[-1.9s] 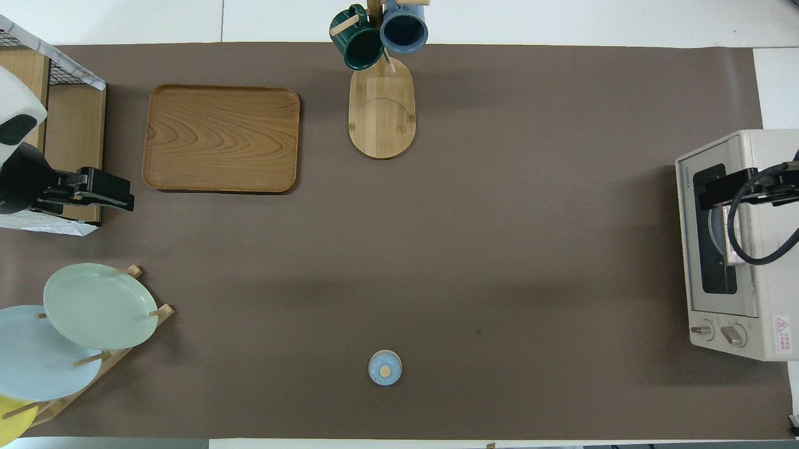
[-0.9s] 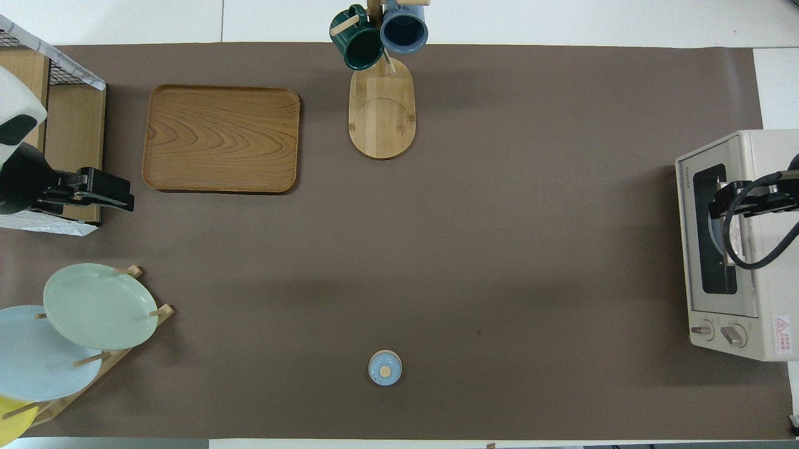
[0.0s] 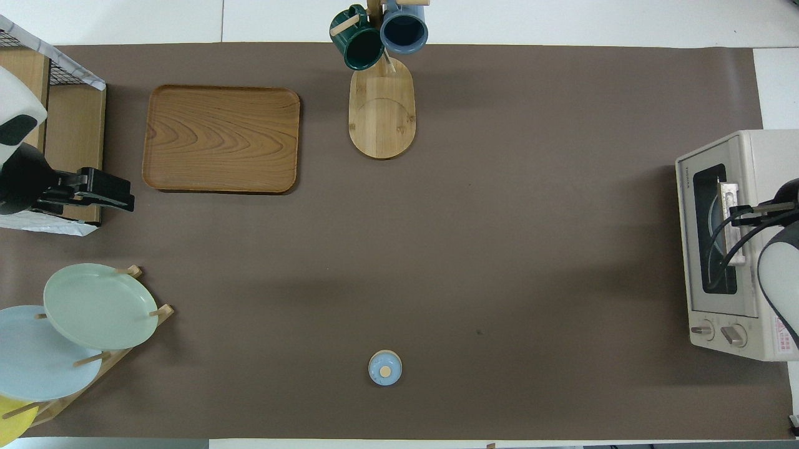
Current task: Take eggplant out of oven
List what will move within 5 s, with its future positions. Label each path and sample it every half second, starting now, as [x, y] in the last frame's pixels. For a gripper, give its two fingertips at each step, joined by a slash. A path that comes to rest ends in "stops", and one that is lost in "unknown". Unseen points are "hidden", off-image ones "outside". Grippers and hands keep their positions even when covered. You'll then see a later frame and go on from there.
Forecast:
toaster oven door: [717, 227] [717, 227] [711, 227] [687, 229] [664, 231] [651, 233] stops
light blue plate: [729, 229] [729, 229] [729, 229] hidden hidden hidden [729, 229] hidden hidden [702, 220] [703, 222]
robot's right gripper: [745, 219]/[745, 219] [734, 222]/[733, 222] [723, 226]/[722, 226] [669, 226]/[668, 226] [621, 216]/[621, 216] [602, 215]/[601, 215] [579, 212]/[578, 212] [636, 213]/[613, 213] [658, 227]/[636, 227] [662, 233]/[640, 233] [653, 236]/[640, 237]

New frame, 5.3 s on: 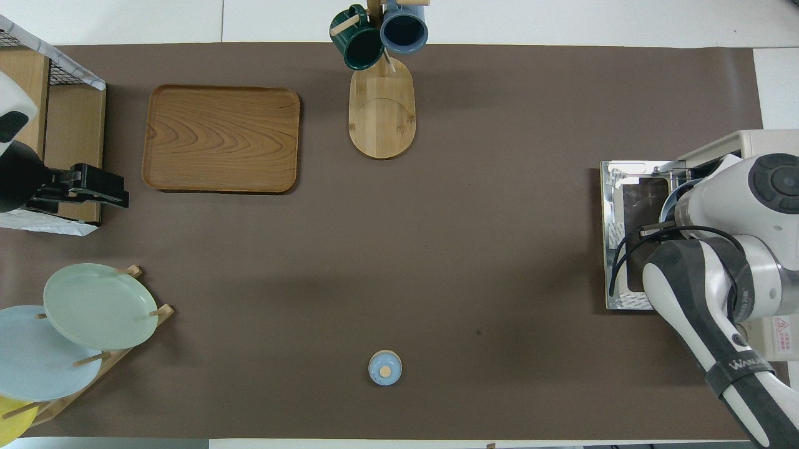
toaster oven door: [647, 234] [647, 234] [647, 234] [647, 234] [647, 234] [647, 234] [647, 234] [647, 234] [647, 234] [651, 233] [692, 227]
light blue plate: [704, 223] [632, 218] [518, 222] [421, 240] [394, 247] stops
dark purple eggplant: hidden hidden [516, 222] [430, 241] [412, 250] hidden [412, 251] stops
robot's left gripper: [120, 198]/[53, 204] [121, 198]/[54, 204] [121, 199]/[54, 204] [120, 198]/[53, 204] [121, 196]/[54, 202] [128, 194]/[63, 200] [259, 204]/[201, 210] [388, 227]/[338, 229] [433, 247]/[387, 246] [438, 252]/[394, 251] [429, 250]/[394, 250]
robot's right gripper: [660, 235]/[658, 236] [592, 228]/[591, 228] [452, 231]/[451, 232] [366, 243]/[365, 244] [352, 246]/[344, 246] [437, 209]/[422, 209] [531, 224]/[530, 224] [575, 232]/[575, 232] [590, 235]/[590, 235] [602, 229]/[602, 229] [695, 220]/[694, 220]

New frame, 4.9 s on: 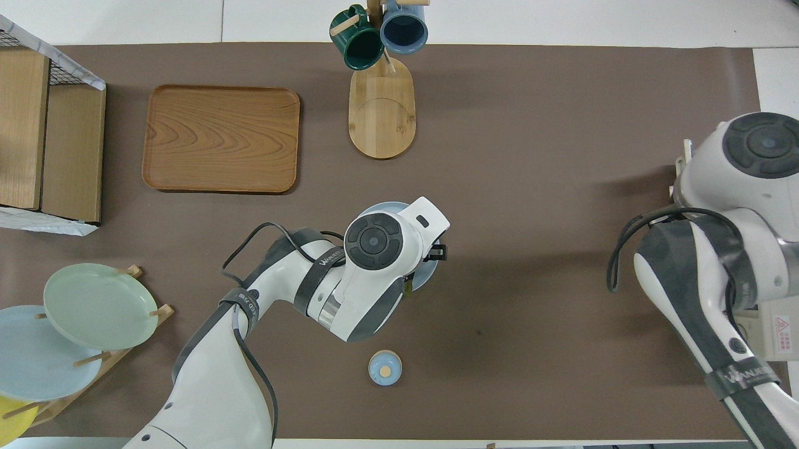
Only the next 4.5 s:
toaster oven door: [689, 227] [706, 227] [717, 227] stops
dark purple eggplant: [412, 251] [404, 246] [383, 232] [295, 174] [213, 135] [214, 136] [229, 138] [241, 140] [235, 139] [232, 138]
robot's left gripper: [431, 251]/[392, 250] [420, 248]/[399, 247] [393, 228]/[374, 228] [282, 160]/[263, 164] [219, 135]/[202, 137] [223, 135]/[205, 136] [219, 124]/[176, 127] [152, 143]/[96, 150] [122, 210]/[56, 217] [138, 215]/[72, 221]
robot's right gripper: [677, 220]/[676, 220] [723, 228]/[720, 228] [729, 214]/[716, 216] [744, 216]/[694, 222] [748, 205]/[686, 213] [757, 209]/[694, 216] [762, 209]/[698, 216] stops

